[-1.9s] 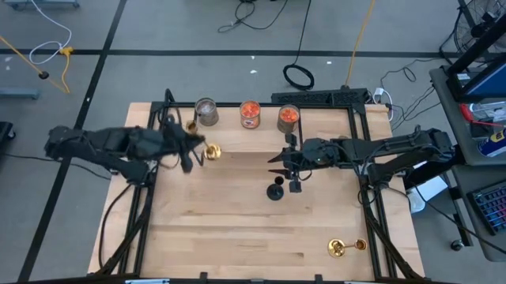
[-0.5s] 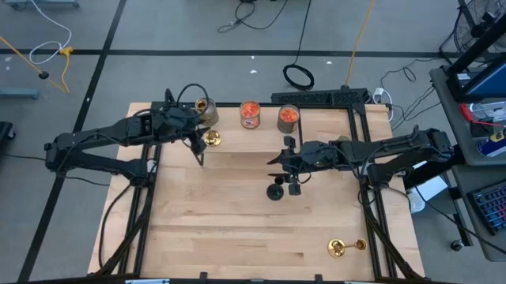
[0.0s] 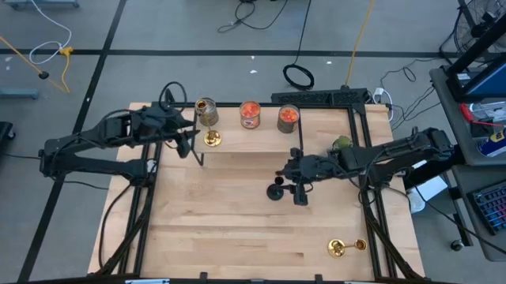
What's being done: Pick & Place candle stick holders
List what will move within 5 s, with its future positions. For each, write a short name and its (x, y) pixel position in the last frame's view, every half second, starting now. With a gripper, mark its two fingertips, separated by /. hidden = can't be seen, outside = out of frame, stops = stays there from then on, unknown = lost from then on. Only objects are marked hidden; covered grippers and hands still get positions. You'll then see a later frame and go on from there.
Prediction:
black candlestick holder: (276, 189) (276, 189) (276, 189) (275, 189) (272, 187) (251, 187) (241, 136) (244, 133) stops
robot's right gripper: (277, 186)/(277, 174) (278, 187)/(279, 176) (278, 186)/(278, 176) (271, 184)/(271, 176) (270, 182)/(270, 182) (246, 184)/(246, 183) (236, 130)/(236, 129) (238, 125)/(238, 125) (240, 125)/(242, 123) (243, 131)/(247, 124) (278, 175)/(278, 166)

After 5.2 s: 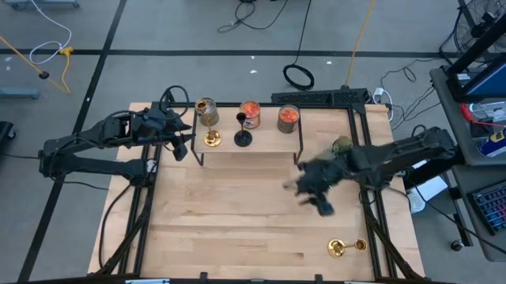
robot's right gripper: (297, 202)/(294, 193) (331, 220)/(326, 214) (343, 225)/(338, 220) (352, 236)/(346, 233) (357, 238)/(351, 235) (360, 244)/(354, 241) (347, 243)/(341, 239) (360, 249)/(354, 247) (352, 246)/(346, 243) (353, 249)/(347, 246) (345, 251)/(344, 251)

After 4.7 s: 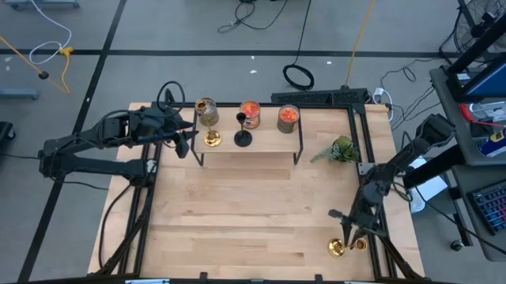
gold candlestick holder: (345, 247) (330, 236) (295, 196) (294, 156) (295, 128) (297, 124) (294, 123) (292, 127) stops
robot's left gripper: (195, 125)/(198, 131) (195, 124)/(199, 131) (198, 124)/(202, 131) (204, 125)/(207, 133) (203, 126)/(207, 133) (203, 126)/(207, 133) (204, 126)/(207, 133) (203, 126)/(206, 133) (203, 126)/(207, 133) (200, 126)/(203, 134) (181, 126)/(183, 135)
robot's right gripper: (351, 250)/(346, 248) (336, 245)/(335, 244) (290, 193)/(289, 192) (282, 143)/(283, 142) (297, 121)/(298, 120) (298, 116)/(298, 116) (292, 119)/(292, 118) (288, 125)/(289, 124) (288, 128)/(289, 125) (295, 132)/(297, 126) (307, 138)/(308, 133)

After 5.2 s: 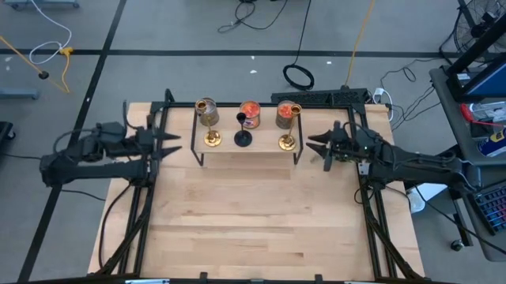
robot's left gripper: (182, 137)/(183, 146) (194, 147)/(195, 155) (199, 153)/(200, 161) stops
robot's right gripper: (307, 141)/(309, 135) (311, 158)/(311, 152) (312, 162)/(312, 156) (312, 163)/(311, 157) (311, 164)/(311, 159) (314, 168)/(313, 163) (318, 168)/(317, 162) (318, 153)/(319, 148) stops

